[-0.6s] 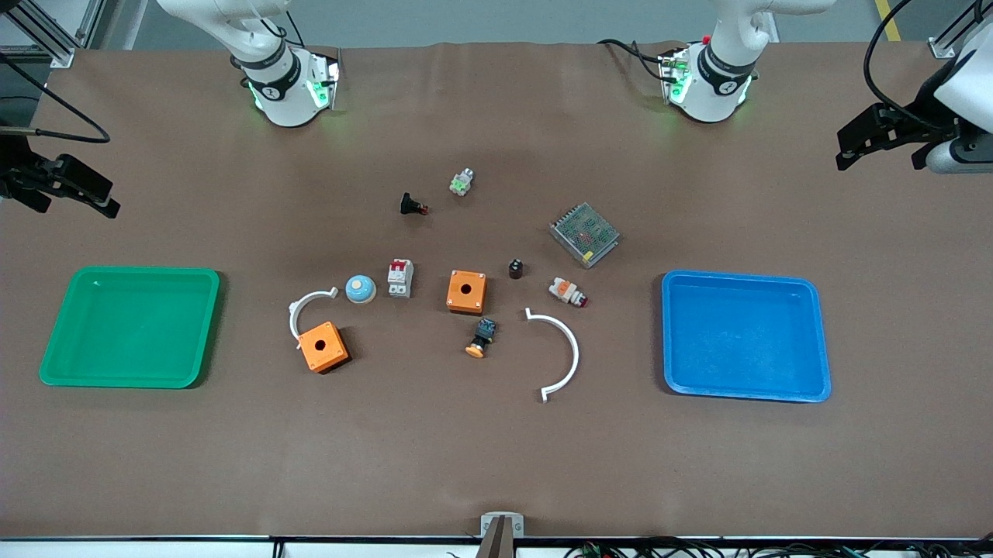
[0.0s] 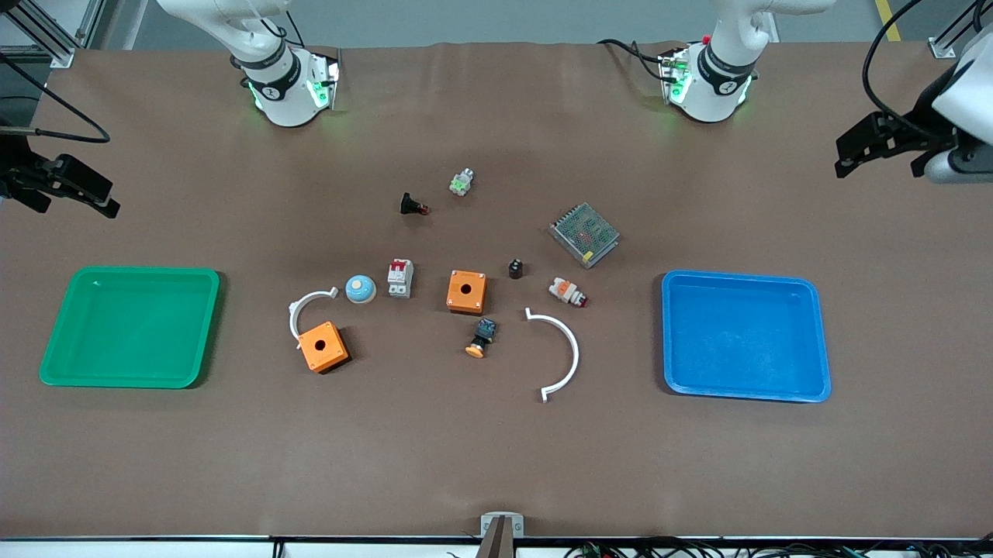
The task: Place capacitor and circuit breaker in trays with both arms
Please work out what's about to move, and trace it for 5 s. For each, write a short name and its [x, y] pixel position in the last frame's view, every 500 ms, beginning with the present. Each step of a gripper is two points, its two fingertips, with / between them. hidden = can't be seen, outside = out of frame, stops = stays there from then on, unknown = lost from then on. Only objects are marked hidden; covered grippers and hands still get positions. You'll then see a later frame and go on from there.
white and red circuit breaker: [400, 277] [400, 277] [400, 277] [400, 277] [400, 277] [400, 277] [400, 277] [400, 277] [400, 277] [378, 273] [299, 258]
robot's left gripper: [839, 174]/[909, 172] [749, 244]/[811, 243] [606, 282]/[655, 269] [535, 295]/[569, 273] [507, 292]/[531, 270] [504, 277]/[522, 257] [510, 274]/[520, 262] [510, 280]/[520, 270] [586, 306]/[596, 294] [684, 333]/[695, 320] [751, 342]/[762, 331]
robot's right gripper: [51, 208]/[115, 213] [54, 210]/[117, 215] [131, 245]/[190, 245] [254, 259]/[302, 258] [341, 258]/[385, 261] [369, 267]/[410, 268] [375, 273]/[415, 274] [377, 277]/[416, 278] [386, 278]/[410, 279] [388, 272]/[405, 273] [304, 252]/[324, 255]

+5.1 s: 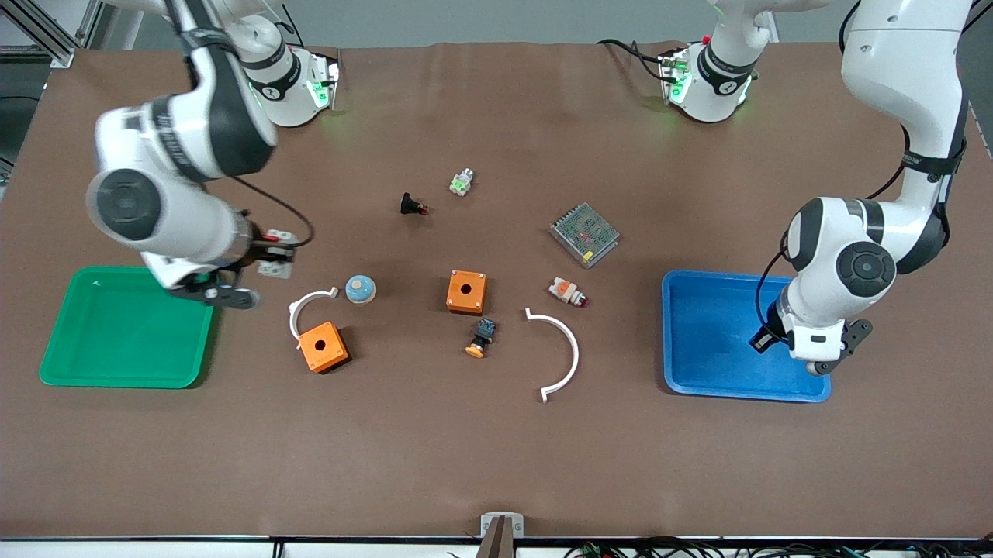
white and red circuit breaker: [276, 254] [217, 274] [158, 294] [108, 313] [115, 325] [121, 335] stops
robot's left gripper: [758, 343]/[768, 332] [755, 340]/[765, 331] [752, 349]/[776, 333] [817, 350]/[863, 331] [848, 288]/[908, 271] [854, 227]/[916, 216] [856, 181]/[920, 171] [846, 175]/[910, 167] [834, 175]/[900, 167] stops
robot's right gripper: [265, 253]/[286, 257] [140, 268]/[161, 270] [86, 289]/[106, 290] [93, 316]/[111, 315] [97, 331]/[115, 331] [105, 337]/[123, 338] [99, 336]/[129, 337] [75, 310]/[117, 316] [116, 257]/[165, 267] [81, 211]/[135, 221] [26, 202]/[86, 213]

